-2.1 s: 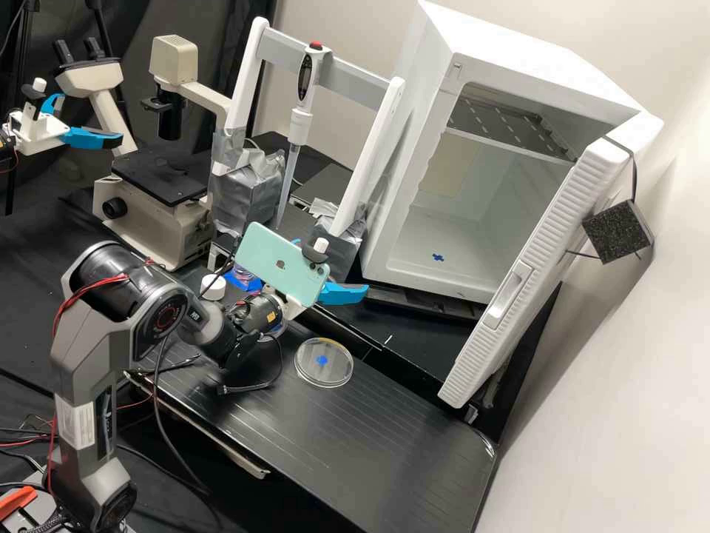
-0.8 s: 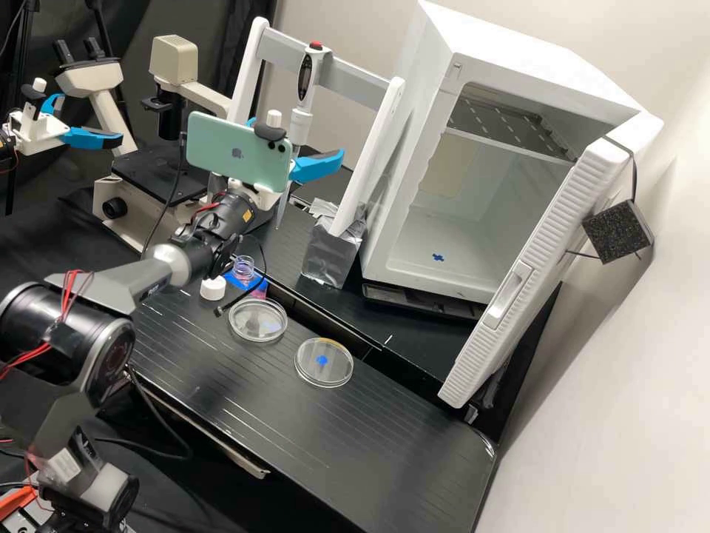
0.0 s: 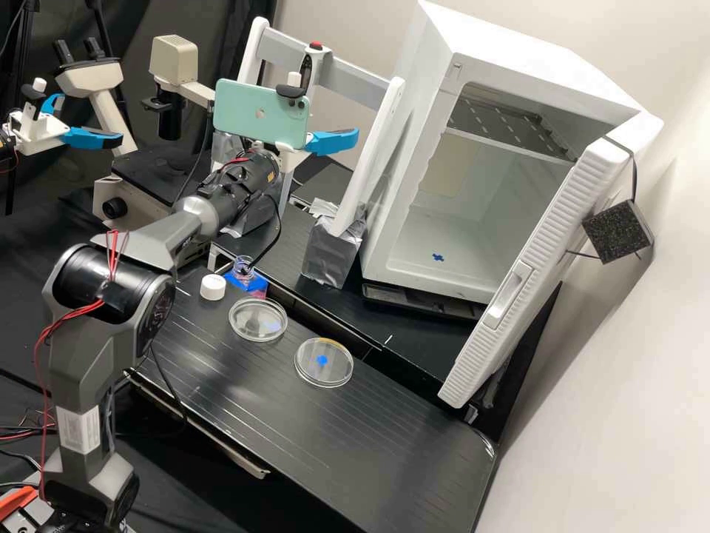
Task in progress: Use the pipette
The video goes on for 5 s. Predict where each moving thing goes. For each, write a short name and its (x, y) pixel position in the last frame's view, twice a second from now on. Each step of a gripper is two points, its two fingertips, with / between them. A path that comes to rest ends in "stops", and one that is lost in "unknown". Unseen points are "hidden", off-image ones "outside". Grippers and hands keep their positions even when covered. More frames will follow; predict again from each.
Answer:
white pipette with red button: (298, 129) (298, 129) (299, 129) (302, 129) (305, 130) (303, 131) (303, 129) (307, 123) (309, 120) (296, 134) (287, 146)
robot's right gripper: (331, 124)/(306, 117) (329, 121)/(305, 113) (328, 125)/(303, 118) (327, 125)/(303, 118) (326, 125)/(301, 117) (323, 125)/(299, 117) (323, 123)/(299, 116) (329, 107)/(304, 99) (332, 117)/(307, 104) (331, 127)/(305, 111) (298, 159)/(273, 145)

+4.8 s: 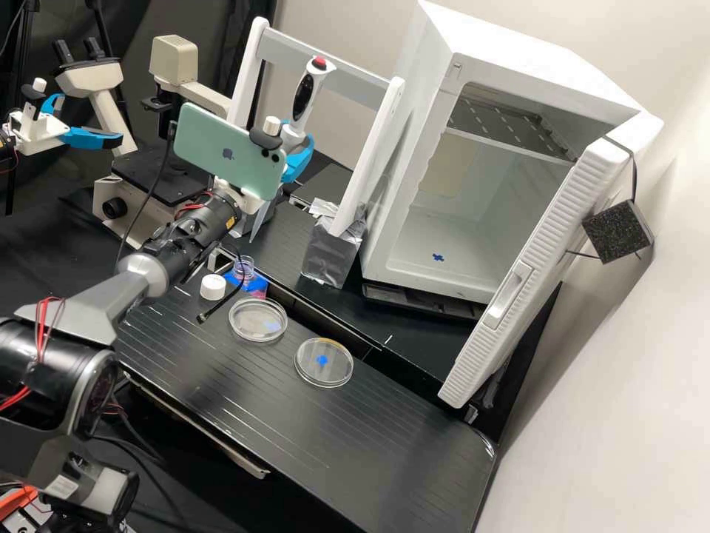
white pipette with red button: (288, 142) (285, 152) (281, 163) (276, 175) (265, 192) (255, 205) (251, 213) (253, 211) (254, 190) (269, 180) (289, 198)
robot's right gripper: (307, 147)/(281, 132) (298, 168)/(273, 155) (300, 161)/(275, 147) (298, 178)/(273, 165) (292, 203)/(269, 187) (272, 201)/(249, 188) (269, 221)/(247, 210) (269, 220)/(247, 209) (272, 191)/(248, 178) (285, 171)/(259, 154) (322, 196)/(294, 171)

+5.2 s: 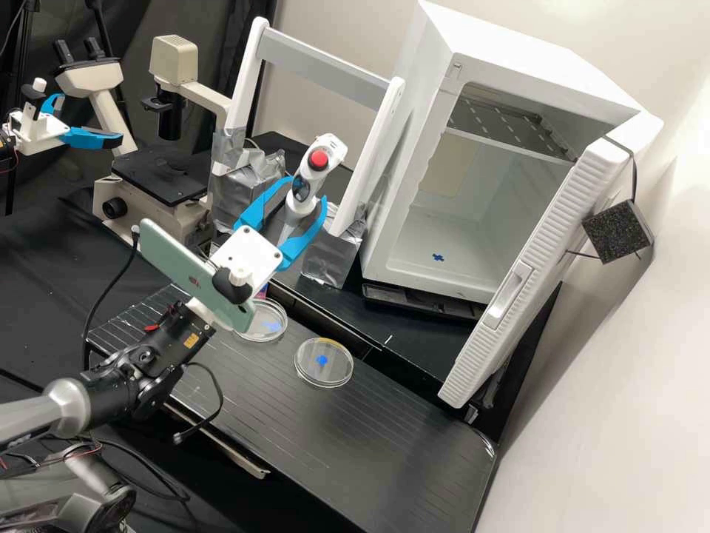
white pipette with red button: (295, 210) (289, 240) (287, 249) (285, 250) (252, 186) (258, 144) (276, 111) (273, 113) (289, 110) (294, 115) (297, 123)
robot's right gripper: (321, 214)/(292, 190) (314, 249)/(286, 226) (309, 255)/(282, 232) (309, 254)/(282, 231) (277, 186)/(245, 174) (292, 115)/(262, 109) (305, 97)/(277, 90) (295, 109)/(268, 101) (315, 98)/(289, 88) (312, 118)/(286, 108) (323, 120)/(297, 109)

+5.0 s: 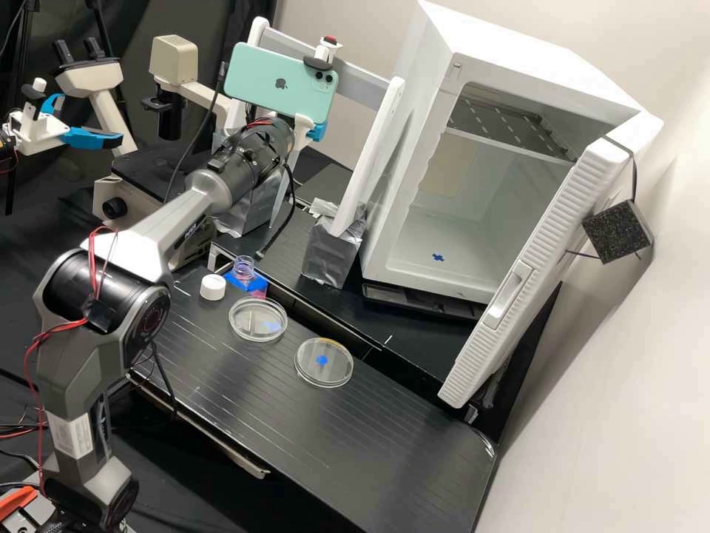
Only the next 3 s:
robot's right gripper: (323, 120)/(297, 109) (323, 113)/(297, 103) (323, 107)/(297, 97) (321, 118)/(296, 109) (344, 133)/(266, 104) (348, 126)/(269, 99) (335, 123)/(253, 92)

